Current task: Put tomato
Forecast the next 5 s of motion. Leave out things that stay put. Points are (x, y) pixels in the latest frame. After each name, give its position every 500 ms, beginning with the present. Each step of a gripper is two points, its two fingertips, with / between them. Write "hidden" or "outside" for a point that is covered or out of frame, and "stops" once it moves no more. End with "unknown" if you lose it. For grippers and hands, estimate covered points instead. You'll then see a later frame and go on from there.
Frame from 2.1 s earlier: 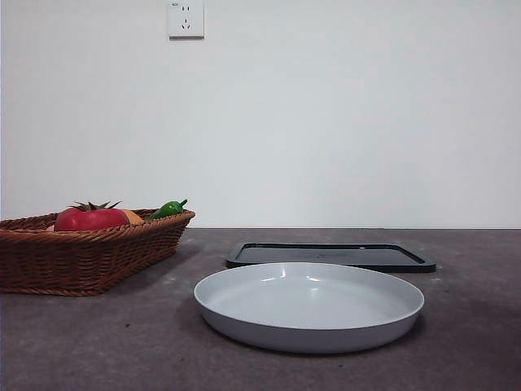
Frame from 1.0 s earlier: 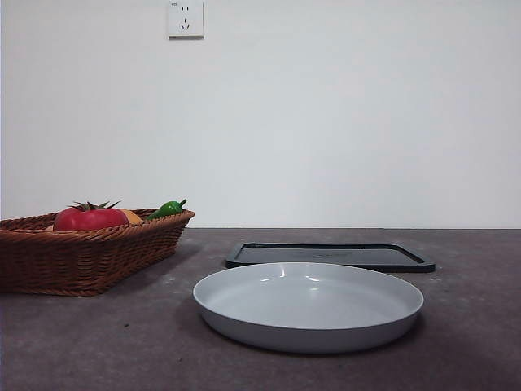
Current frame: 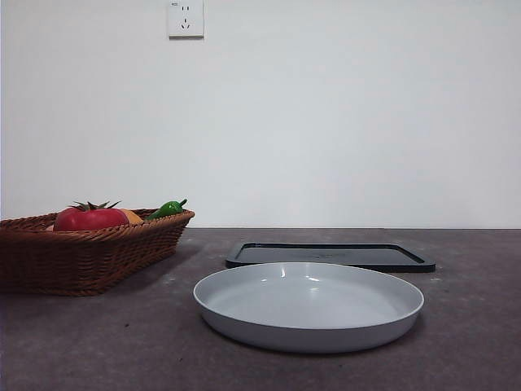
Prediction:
red tomato: (91, 239) (91, 239) (91, 239) (91, 239) (91, 239) (91, 239) (91, 239) (91, 239) (91, 239) (90, 238) (98, 213)
left gripper: outside outside outside outside (69, 51)/(10, 73) (99, 125)/(44, 141) (115, 173)/(64, 181) (123, 202)/(76, 205) (121, 221)/(69, 217) (118, 223)/(70, 218) (125, 195)/(75, 193)

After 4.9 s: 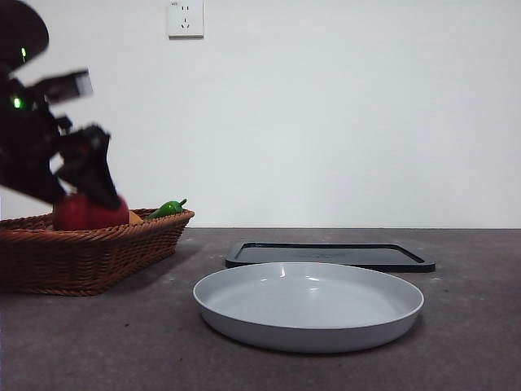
red tomato: (91, 225) (143, 127) (230, 134) (295, 235) (300, 267) (309, 267) stops
left gripper: (119, 208)/(69, 204) (167, 105)/(116, 117) (253, 108)/(202, 127) (324, 212)/(271, 217) (330, 244)/(275, 244) (335, 220)/(272, 234) (276, 59)/(217, 104) (59, 52)/(5, 94) (34, 46)/(0, 90) stops
right gripper: outside outside outside outside outside outside outside outside (469, 46)/(519, 91) (306, 145)/(366, 174) (273, 243)/(340, 240)

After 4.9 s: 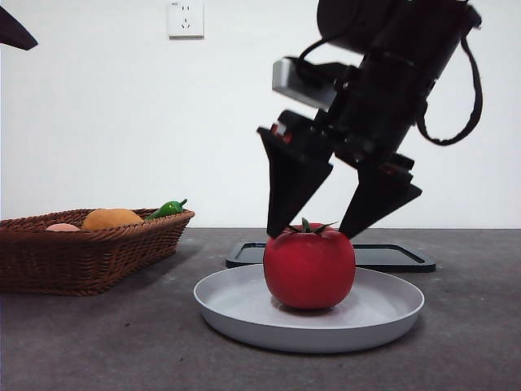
red tomato: (309, 267) (311, 265) (292, 169) (321, 197) (318, 220) (316, 233) stops
left gripper: (34, 46)/(0, 90) (36, 46)/(0, 90) (36, 46)/(0, 90) (36, 46)/(0, 90) (36, 46)/(0, 90) (36, 46)/(0, 90) (36, 46)/(0, 90) (36, 46)/(0, 90) (40, 30)/(0, 73) outside outside
right gripper: (272, 235)/(341, 236) (276, 267)/(335, 253) (262, 168)/(319, 166) (297, 197)/(343, 193) (294, 219)/(342, 217) (301, 185)/(354, 189) (313, 125)/(370, 135) outside outside (512, 2)/(519, 46) (511, 2)/(519, 46)

